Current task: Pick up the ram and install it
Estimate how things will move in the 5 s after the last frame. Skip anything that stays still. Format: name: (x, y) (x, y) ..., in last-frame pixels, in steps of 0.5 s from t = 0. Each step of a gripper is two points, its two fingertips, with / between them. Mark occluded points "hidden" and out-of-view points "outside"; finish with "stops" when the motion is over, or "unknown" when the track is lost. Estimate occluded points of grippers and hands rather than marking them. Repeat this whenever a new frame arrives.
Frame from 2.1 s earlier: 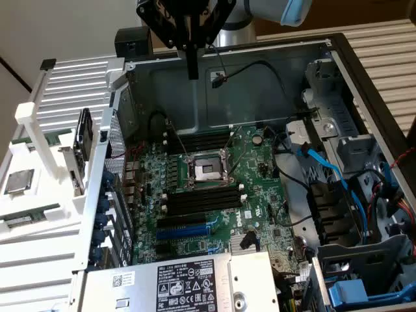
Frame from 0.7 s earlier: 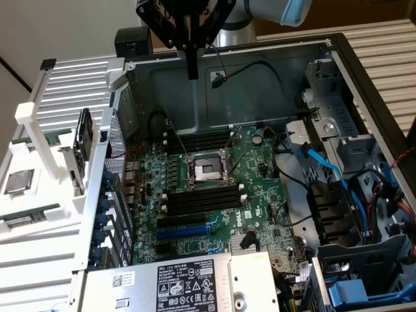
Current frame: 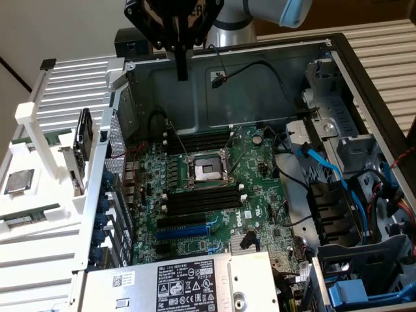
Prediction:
black two-finger robot gripper: (181, 81)/(185, 81) (171, 82)/(175, 82) (157, 84)/(162, 83) (138, 86)/(143, 86) (119, 88)/(124, 88) (100, 91)/(105, 90) (81, 94)/(87, 93) (65, 97)/(71, 97) (50, 101)/(55, 100) (34, 105)/(39, 104) outside

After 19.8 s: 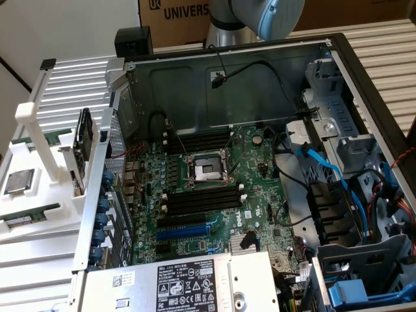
black two-finger robot gripper: outside outside (2, 175)/(4, 171) (5, 180)/(7, 176) (9, 187)/(11, 182) (12, 192)/(14, 187) (11, 199)/(13, 194) (16, 204)/(18, 199) stops

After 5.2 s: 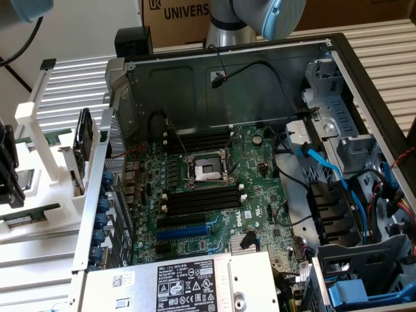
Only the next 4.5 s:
black two-finger robot gripper: (18, 207)/(20, 201) (17, 209)/(20, 199) (19, 212)/(22, 198) (23, 215)/(26, 200) (26, 214)/(29, 201) (30, 213)/(32, 201) (33, 213)/(35, 201) (35, 216)/(37, 202) (36, 219)/(38, 204) (36, 219)/(38, 205)

